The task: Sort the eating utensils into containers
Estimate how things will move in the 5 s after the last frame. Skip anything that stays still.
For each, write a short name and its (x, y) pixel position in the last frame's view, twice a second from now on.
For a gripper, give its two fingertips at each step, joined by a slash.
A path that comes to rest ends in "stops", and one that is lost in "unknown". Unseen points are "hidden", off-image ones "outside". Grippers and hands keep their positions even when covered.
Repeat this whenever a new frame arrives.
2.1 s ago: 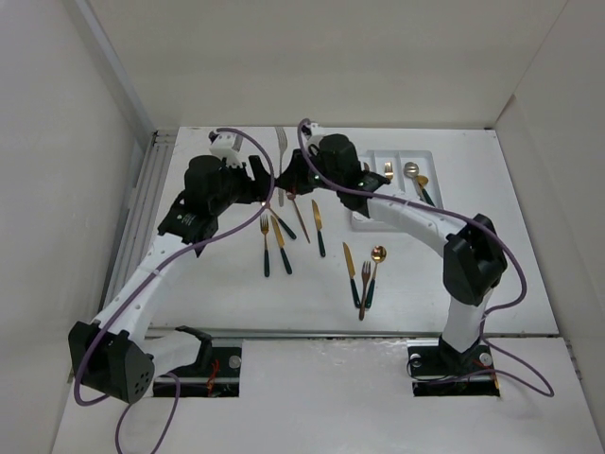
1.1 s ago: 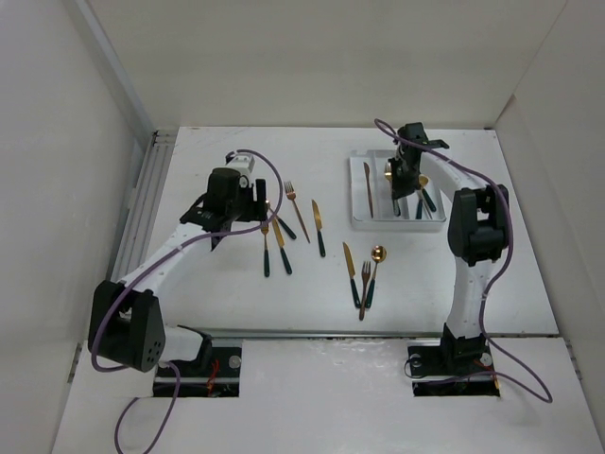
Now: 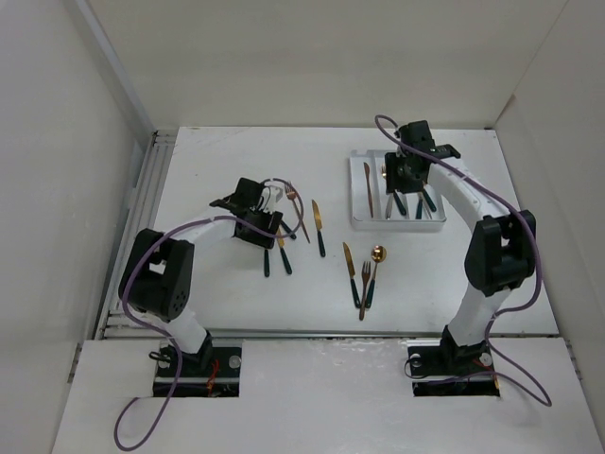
gold fork with dark green handle: (266, 245) (266, 245) (265, 245) (266, 246) (257, 203) (263, 164) (265, 155) (274, 161) (318, 172) (363, 184) (386, 190)
robot's left gripper: (257, 239)/(273, 245) (255, 246)/(270, 251) (261, 252)/(270, 255) (263, 252)/(266, 252) (254, 219)/(258, 219) (261, 171)/(264, 171) (270, 171)/(273, 172) (267, 172)/(270, 173) (249, 187)/(276, 189) (240, 189)/(269, 190) (240, 191)/(268, 193)
robot's right gripper: (388, 192)/(402, 191) (391, 187)/(405, 187) (392, 187)/(406, 187) (397, 187)/(412, 187) (337, 202)/(355, 195) (273, 201)/(293, 189) (255, 198)/(270, 190) (259, 190)/(262, 189) (353, 165)/(355, 166) (388, 195)/(390, 195) (383, 202)/(393, 205)

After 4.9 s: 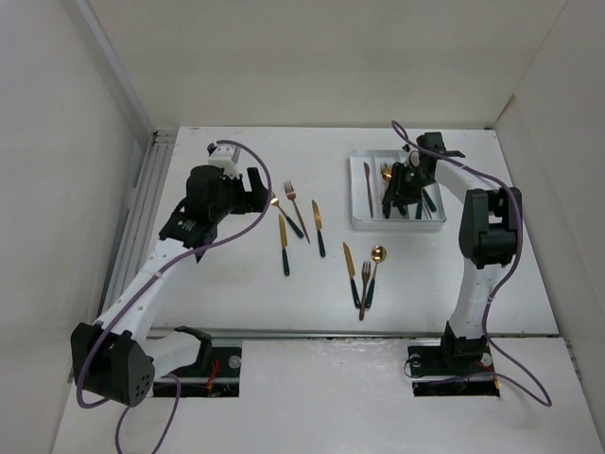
gold spoon with dark green handle: (373, 276) (373, 276) (373, 276) (373, 276) (375, 278) (375, 278) (373, 278) (374, 271) (374, 240) (416, 186) (423, 181)
robot's left gripper: (240, 190)/(268, 192) (237, 194)/(266, 194) (227, 204)/(255, 202) (226, 231)/(253, 228) (226, 230)/(253, 226) (226, 228)/(253, 224) (225, 227)/(252, 224) (226, 229)/(252, 225) (225, 228)/(251, 224) (224, 230)/(250, 225) (218, 233)/(244, 226)
robot's right gripper: (383, 202)/(392, 205) (382, 197)/(394, 198) (329, 217)/(343, 213) (371, 270)/(379, 271) (369, 286)/(376, 287) (368, 287)/(375, 288) (370, 287)/(370, 287) (374, 280)/(375, 281) (375, 251)/(377, 250) (420, 178)/(422, 178) (426, 187)/(427, 187)

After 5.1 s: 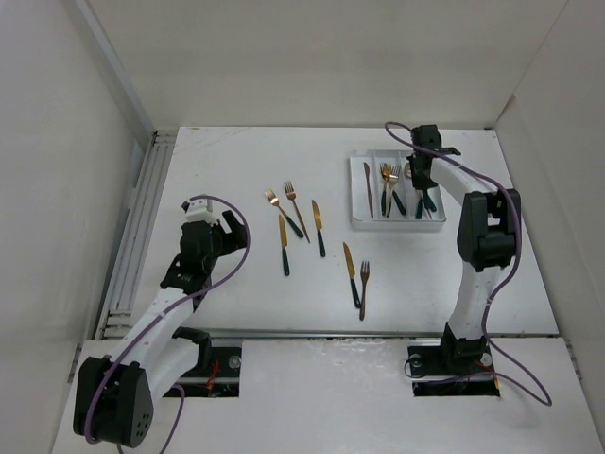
gold spoon with dark green handle: (423, 183) (410, 186) stops
copper fork: (364, 289) (364, 289) (364, 289) (364, 289) (363, 287) (381, 176) (400, 186) (389, 190) stops
gold knife with dark green handle: (351, 275) (351, 275) (351, 275) (350, 275) (350, 275) (350, 275) (350, 275) (350, 275) (350, 275) (347, 276) (348, 253)
robot's right gripper: (425, 187)/(427, 187) (419, 183)/(438, 182) (358, 274)/(365, 273) (359, 294)/(365, 294) (364, 291)/(364, 291) (380, 181)/(380, 181) (402, 189)/(402, 189) (389, 187)/(404, 186) (337, 271)/(360, 263) (347, 288)/(350, 288) (342, 271)/(342, 271)

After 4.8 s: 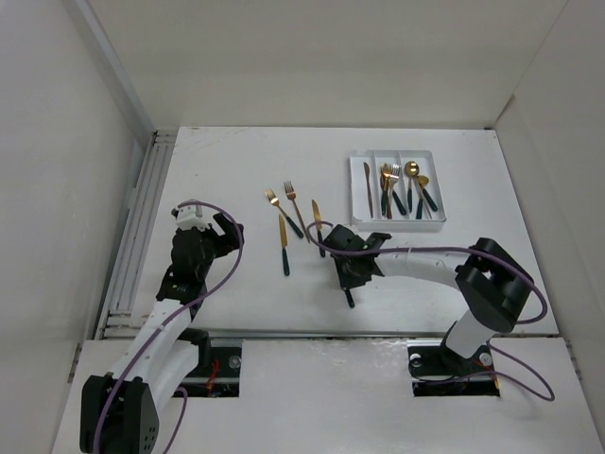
gold knife with dark green handle: (342, 276) (359, 212) (367, 177) (361, 185) stops
gold knife with dark green handle: (319, 228) (319, 228) (319, 228) (319, 228) (319, 228) (320, 226) (320, 220) (348, 198) (364, 186) stops
robot's left gripper: (216, 232)/(240, 225) (218, 233)/(241, 226) (219, 235)/(242, 228) (219, 235)/(242, 228) (219, 232)/(242, 226) (217, 230)/(241, 224) (217, 230)/(241, 225) (222, 231)/(242, 227) (256, 228)/(278, 230) (269, 259)/(288, 261) (285, 254)/(293, 256)
robot's right gripper: (346, 287)/(346, 287) (351, 187)/(351, 187) (369, 191)/(369, 191) (362, 193)/(373, 191) (314, 255)/(331, 249) (319, 240)/(325, 238) (325, 229)/(325, 229) (367, 181)/(367, 181) (363, 194)/(376, 194) (355, 185)/(373, 183) (363, 185)/(382, 182)

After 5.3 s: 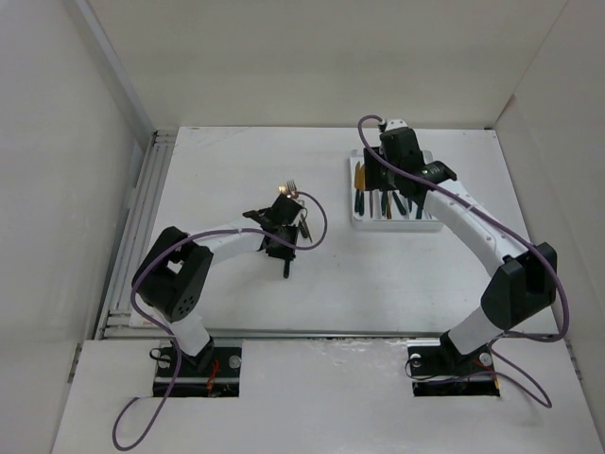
gold knife with dark green handle: (288, 248) (288, 252) (298, 198) (306, 158) (305, 155) (321, 159) (371, 170) (369, 181) (365, 188) stops
copper fork: (301, 211) (315, 206) stops
gold fork with dark green handle: (293, 212) (312, 211) stops
robot's left gripper: (287, 258)/(291, 259) (283, 260)/(286, 261) (293, 194)/(296, 195) (304, 174)/(307, 175) (303, 177)/(305, 177) (280, 175)/(310, 180) (255, 199)/(288, 201) (251, 203)/(284, 204) (252, 203)/(285, 204) (247, 202)/(280, 202) (238, 204)/(272, 202)
robot's right gripper: (367, 180)/(387, 178) (370, 179)/(390, 176) (325, 211)/(347, 202) (293, 207)/(310, 199) (293, 193)/(296, 192) (312, 183)/(315, 182) (367, 195)/(370, 195) (368, 208)/(370, 208) (363, 206)/(373, 205) (321, 204)/(328, 202) (314, 204)/(320, 202)

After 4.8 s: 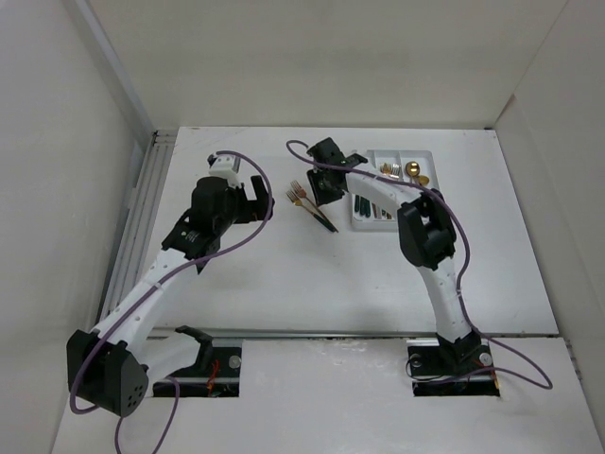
copper fork: (315, 206) (315, 206) (316, 205) (318, 204) (333, 189) (381, 186) (393, 188) stops
gold fork with dark green handle: (312, 211) (312, 211) (311, 211) (303, 217) stops
robot's left gripper: (239, 201)/(273, 200) (237, 205)/(271, 204) (238, 206)/(271, 204) (238, 206)/(271, 204) (238, 207)/(271, 206) (236, 210)/(269, 207) (236, 210)/(269, 207) (235, 209)/(268, 206) (230, 210)/(264, 206) (213, 218)/(247, 211) (213, 219)/(246, 211)
robot's right gripper: (317, 205)/(324, 203) (313, 201)/(319, 200) (314, 205)/(320, 203) (317, 207)/(317, 207) (331, 180)/(331, 180) (397, 178)/(397, 178) (394, 187)/(394, 187) (387, 188)/(402, 187) (308, 197)/(328, 195) (294, 225)/(311, 223) (304, 229)/(304, 229)

